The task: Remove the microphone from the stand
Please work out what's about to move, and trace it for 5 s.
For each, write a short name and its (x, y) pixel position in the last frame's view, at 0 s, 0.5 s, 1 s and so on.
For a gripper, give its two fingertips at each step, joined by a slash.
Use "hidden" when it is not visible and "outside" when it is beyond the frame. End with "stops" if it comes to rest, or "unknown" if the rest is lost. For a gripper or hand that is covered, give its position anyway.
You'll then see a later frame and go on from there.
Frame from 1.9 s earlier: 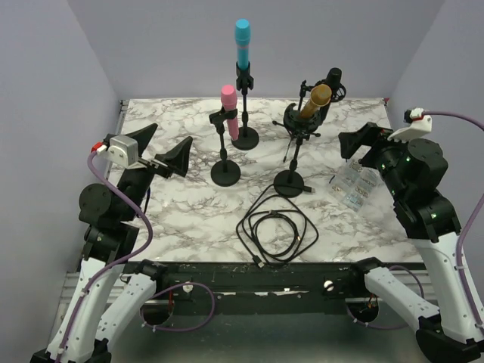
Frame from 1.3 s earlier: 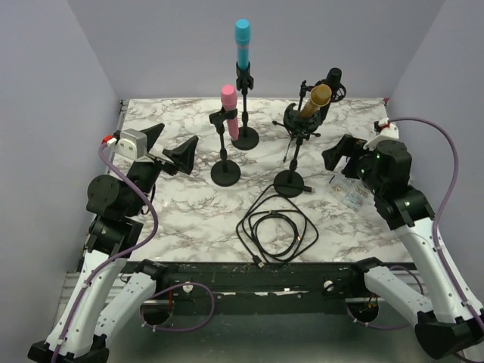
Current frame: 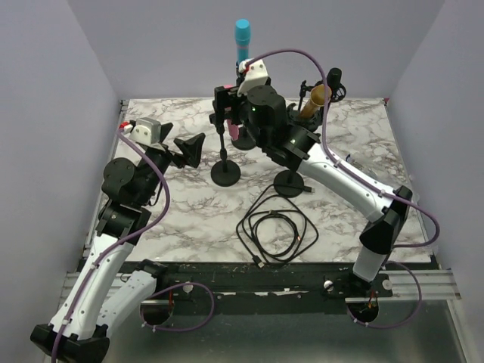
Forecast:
pink microphone: (231, 111) (231, 111) (231, 111) (226, 116) (229, 103) (248, 88) (247, 132) (239, 175) (227, 189) (220, 193) (198, 192)
robot's left gripper: (174, 124)/(204, 133) (183, 125)/(211, 133) (197, 116)/(220, 124) (209, 120)/(225, 127) (214, 120)/(219, 122) (204, 119)/(227, 127) (199, 118)/(222, 131) (200, 146)/(221, 157) (213, 194)/(227, 203) (216, 192)/(229, 199) (211, 192)/(217, 195)
robot's right gripper: (214, 102)/(244, 95) (219, 100)/(236, 95) (218, 101)/(233, 97) (213, 104)/(228, 100) (218, 97)/(233, 93) (237, 68)/(254, 63) (250, 129)/(264, 124) (236, 159)/(247, 157) (220, 171)/(229, 169) (217, 176)/(225, 173) (220, 173)/(238, 167)

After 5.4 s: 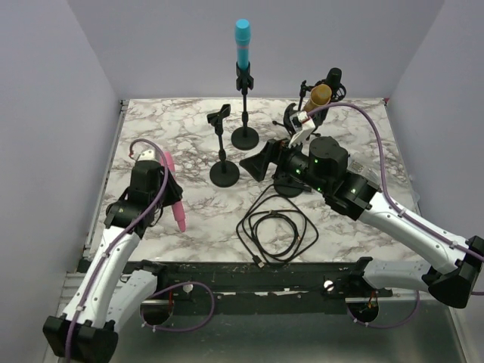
pink microphone: (174, 191) (162, 160) (161, 139) (162, 138) (165, 139) (168, 135) (169, 132) (174, 127) (177, 121) (181, 116) (182, 112)
black microphone stand with clip: (223, 151) (223, 151) (223, 151) (223, 151) (223, 151) (223, 151) (223, 151) (223, 151) (223, 151) (223, 150) (166, 165)
robot's left gripper: (174, 192)/(182, 190) (159, 162)/(163, 155) (159, 127)/(160, 121) (159, 143)/(160, 137) (159, 149)/(161, 132) (158, 145)/(163, 123) (167, 132)/(177, 114) (207, 107)/(227, 113) (208, 103)/(232, 111) (216, 114)/(222, 116) (169, 126)/(177, 127)
robot's right gripper: (242, 160)/(264, 154) (247, 166)/(269, 159) (248, 166)/(271, 159) (248, 165)/(272, 157) (249, 164)/(273, 157) (250, 166)/(275, 160) (252, 170)/(276, 165) (252, 170)/(277, 164) (258, 167)/(282, 162) stops

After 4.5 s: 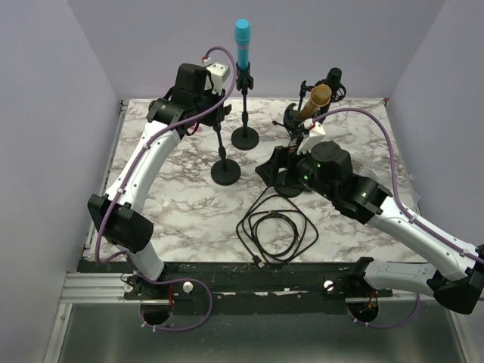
black microphone stand with clip: (223, 150) (162, 166) (123, 200) (114, 216) stops
robot's left gripper: (216, 115)/(221, 117) (161, 128)/(170, 128) (92, 170)/(101, 165) (76, 181)/(97, 168) (65, 175)/(96, 153) (80, 168)/(92, 159) (75, 173)/(89, 162) (75, 175)/(89, 163) (86, 182)/(92, 174) (93, 195)/(103, 177) (101, 158)/(124, 137)
robot's right gripper: (258, 167)/(283, 162) (258, 169)/(283, 164) (255, 175)/(278, 168) (251, 180)/(275, 172) (256, 174)/(281, 167) (250, 176)/(275, 169) (250, 176)/(275, 169) (249, 177)/(273, 170) (248, 179)/(272, 171) (248, 179)/(272, 171) (252, 168)/(278, 160)

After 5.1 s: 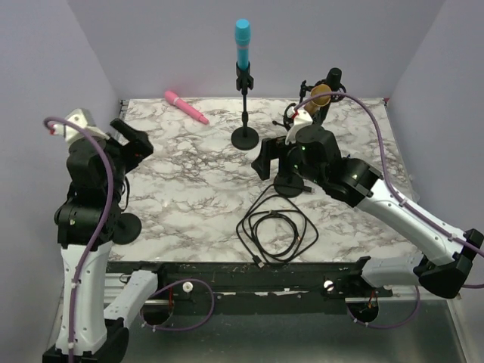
gold microphone: (315, 102) (315, 102) (315, 102) (315, 102) (315, 102) (314, 97) (318, 85) (320, 97) (281, 172) (269, 189) (266, 191)
robot's left gripper: (119, 149)/(144, 132) (175, 126)/(200, 129) (197, 136)/(217, 146) (203, 138)/(224, 152) (204, 139)/(225, 153) (206, 139)/(226, 153) (206, 139)/(227, 154) (208, 140)/(228, 155) (242, 159)/(256, 178) (251, 195)/(264, 208) (255, 192)/(266, 200)
robot's right gripper: (254, 162)/(281, 155) (291, 144)/(322, 143) (326, 140)/(359, 146) (313, 120)/(348, 125) (306, 98)/(335, 104) (298, 101)/(318, 103) (308, 82)/(322, 84) (311, 88)/(326, 87) (270, 172)/(278, 169) (263, 184)/(269, 181) (258, 186)/(264, 184)

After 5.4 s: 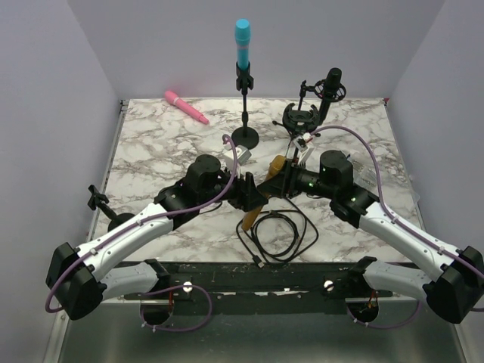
gold microphone: (264, 192) (264, 191) (229, 187) (192, 171) (185, 135) (180, 124) (182, 121) stops
robot's left gripper: (258, 193)/(267, 199) (262, 195)/(266, 198) (235, 192)/(241, 193) (191, 172)/(196, 167) (180, 136)/(184, 131) (178, 123)/(180, 118) (174, 127)/(178, 116) (173, 111)/(178, 95) (192, 129)/(201, 118) (219, 129)/(230, 127) (224, 133)/(238, 131)
robot's right gripper: (258, 187)/(263, 185) (257, 186)/(269, 183) (268, 177)/(285, 175) (272, 178)/(290, 176) (276, 179)/(293, 177) (280, 180)/(298, 178) (282, 180)/(300, 179) (292, 177)/(311, 176) (311, 159)/(336, 164) (301, 148)/(321, 150) (298, 127)/(308, 129)

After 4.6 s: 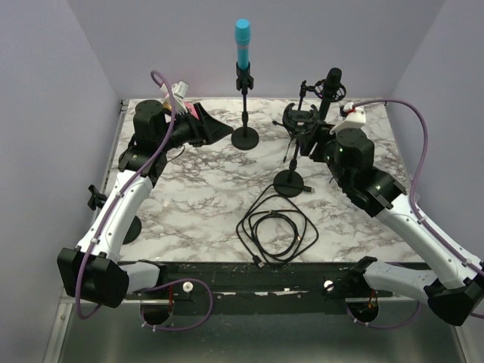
black round-base stand with shock mount: (295, 150) (295, 150) (295, 150) (295, 150) (293, 154) (293, 161) (294, 161) (294, 161) (293, 157) (288, 147) (275, 139)
robot's right gripper: (302, 135)/(318, 137) (299, 127)/(310, 129) (300, 128)/(311, 129) (302, 129)/(310, 130) (297, 137)/(304, 138) (295, 150)/(302, 151) (288, 150)/(314, 152) (287, 161)/(311, 162) (292, 154)/(303, 154) (288, 142)/(299, 141) (259, 138)/(269, 136)

